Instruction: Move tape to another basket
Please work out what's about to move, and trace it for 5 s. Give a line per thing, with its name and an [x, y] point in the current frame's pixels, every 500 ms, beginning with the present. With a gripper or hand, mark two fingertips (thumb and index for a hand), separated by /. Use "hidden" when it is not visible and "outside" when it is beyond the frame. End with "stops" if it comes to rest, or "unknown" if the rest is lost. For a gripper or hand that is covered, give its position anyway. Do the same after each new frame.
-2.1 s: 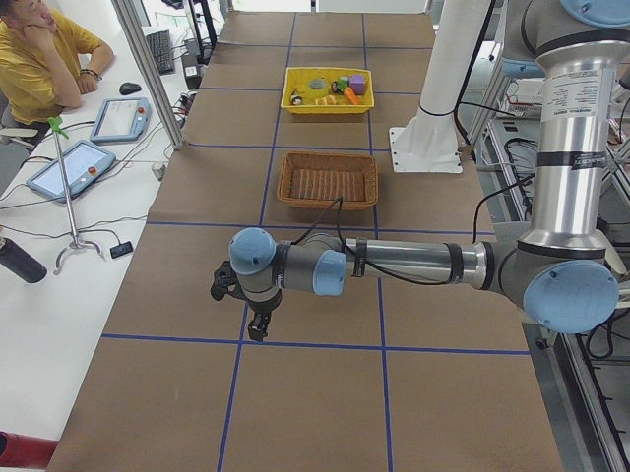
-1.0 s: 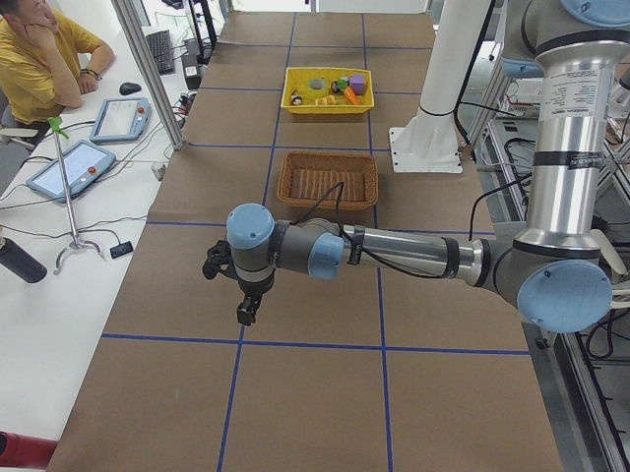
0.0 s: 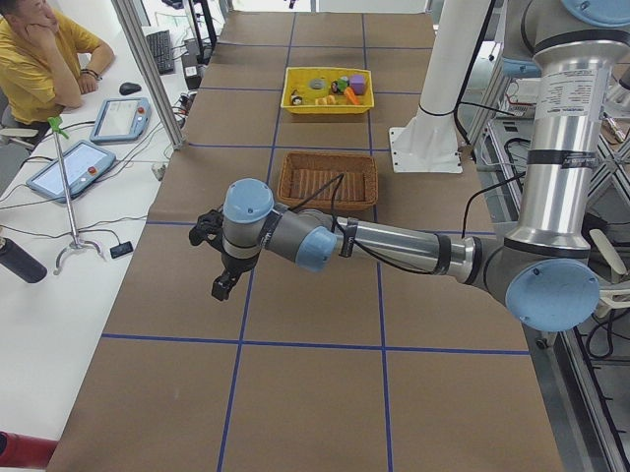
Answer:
yellow tape roll: [317, 88] [317, 88] [317, 88] [317, 88] [317, 88] [303, 76] [289, 64] [276, 68] [264, 78] [253, 88] [261, 91]
robot's left gripper: [225, 296]/[246, 269] [223, 299]/[247, 273] [224, 301]/[247, 275] [224, 303]/[247, 276] [224, 303]/[247, 277] [225, 305]/[248, 278] [218, 293]/[242, 268] [218, 229]/[236, 203] [236, 153]/[248, 127] [270, 113]/[282, 90] [276, 104]/[288, 81]
robot's right gripper: [293, 7]/outside [290, 40]/[286, 33] [300, 69]/[294, 59] [312, 81]/[306, 72] [318, 86]/[312, 77] [316, 84]/[314, 82] [293, 60]/[292, 57] [270, 55]/[269, 53] [260, 69]/[260, 68] [254, 87]/[254, 86] [264, 88]/[263, 88]

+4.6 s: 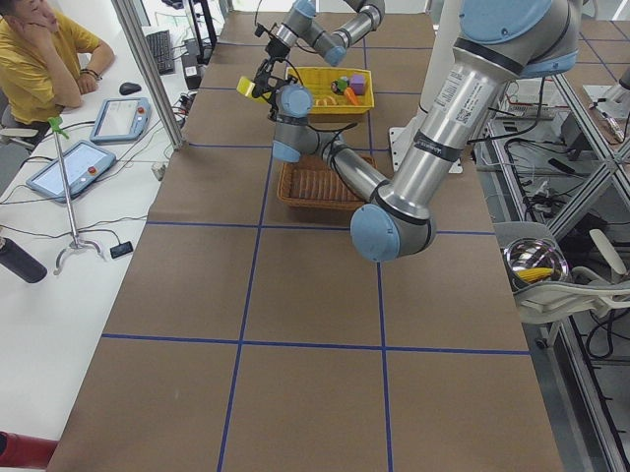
yellow tape roll: [251, 89] [263, 91] [275, 92] [275, 93] [275, 94] [277, 97] [285, 114] [293, 131] [301, 148] [307, 162] [312, 172]
robot's left gripper: [273, 109]/[285, 86] [275, 105]/[288, 81] [273, 104]/[285, 81] [273, 105]/[284, 82] [275, 100]/[281, 86] [274, 103]/[280, 90] [277, 115]/[282, 101] [291, 136]/[289, 121] [305, 159]/[303, 144] [313, 169]/[312, 155] [311, 183]/[311, 168]
robot's right gripper: [254, 88]/[254, 87] [267, 88]/[266, 87] [277, 90]/[276, 89] [279, 91]/[278, 91] [279, 91]/[277, 91] [283, 86]/[279, 84] [272, 69]/[271, 64] [267, 35]/[265, 25] [280, 2]/outside outside outside

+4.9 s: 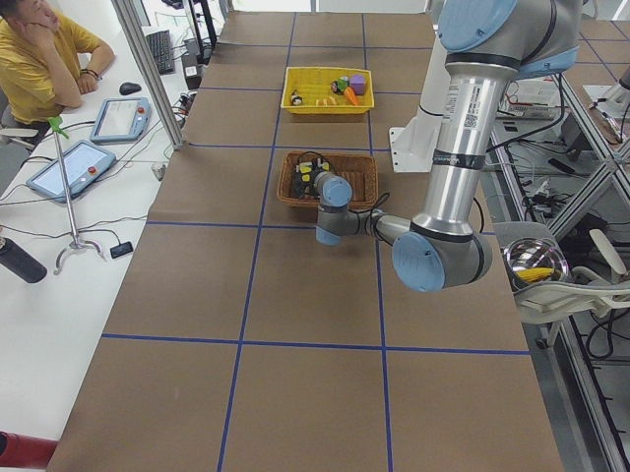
hand on the left: [23, 28]/[41, 25] [23, 28]/[41, 25] [21, 28]/[38, 25] [15, 32]/[24, 26] [12, 33]/[19, 26] [12, 33]/[20, 26] [17, 28]/[30, 23] [27, 24]/[43, 20] [55, 27]/[61, 20] [50, 27]/[55, 19] [46, 27]/[51, 18]
robot's left gripper: [311, 180]/[312, 166] [305, 188]/[308, 165] [276, 181]/[282, 156] [230, 205]/[241, 178] [212, 289]/[231, 260] [226, 349]/[246, 315] [241, 372]/[261, 337] [248, 375]/[267, 339] [245, 367]/[265, 332] stops
robot's right gripper: outside outside outside outside outside outside stops

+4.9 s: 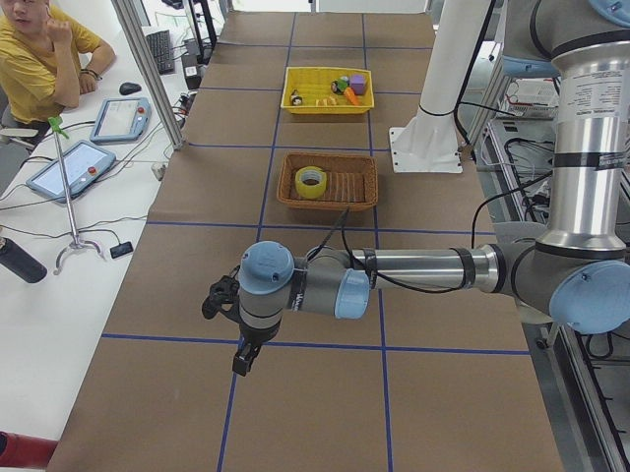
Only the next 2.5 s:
hand on the left: [46, 27]/[51, 18] [45, 27]/[50, 18] [45, 27]/[49, 19] [47, 50]/[52, 47] [52, 83]/[57, 86] [55, 111]/[62, 120]

